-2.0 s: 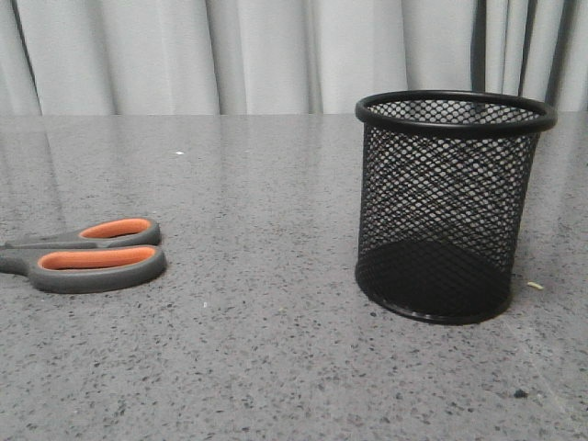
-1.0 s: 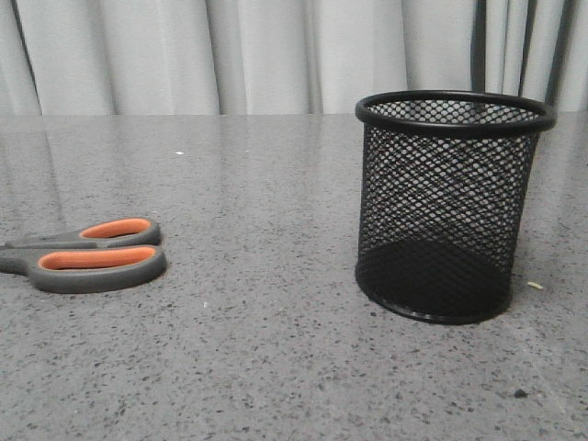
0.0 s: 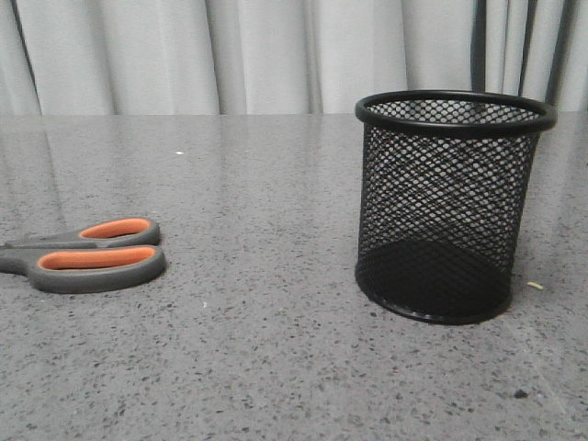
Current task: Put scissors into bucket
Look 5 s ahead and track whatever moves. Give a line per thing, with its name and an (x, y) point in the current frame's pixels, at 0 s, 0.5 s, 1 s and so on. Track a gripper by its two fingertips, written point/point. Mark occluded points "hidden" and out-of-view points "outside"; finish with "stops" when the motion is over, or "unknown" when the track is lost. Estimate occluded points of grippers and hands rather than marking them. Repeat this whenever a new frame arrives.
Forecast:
robot's left gripper: outside outside outside outside outside outside outside outside outside (21, 238)/outside (24, 241)/outside

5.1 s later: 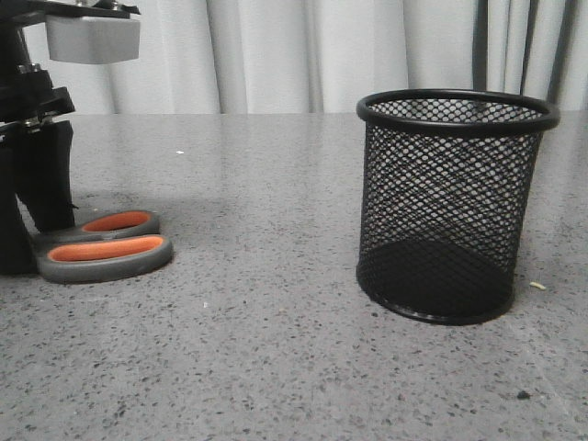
grey and orange scissors: (86, 248) (95, 238) (103, 211) hidden hidden hidden hidden hidden hidden hidden (478, 33)
robot's left gripper: (23, 241)/outside (19, 245)/outside (56, 155)/(42, 166) outside outside outside outside outside outside outside outside

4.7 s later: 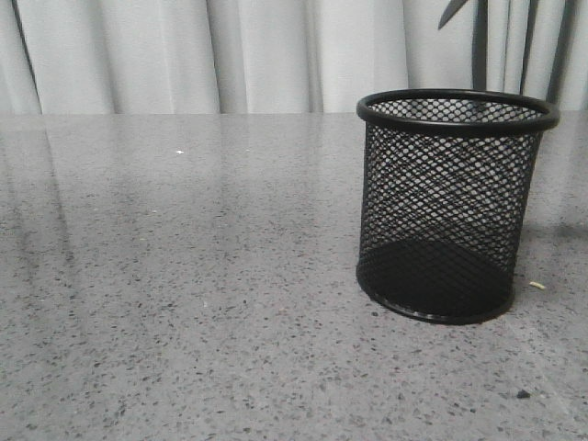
grey and orange scissors: (454, 10) (494, 48) (518, 66) (516, 98) (506, 121) stops

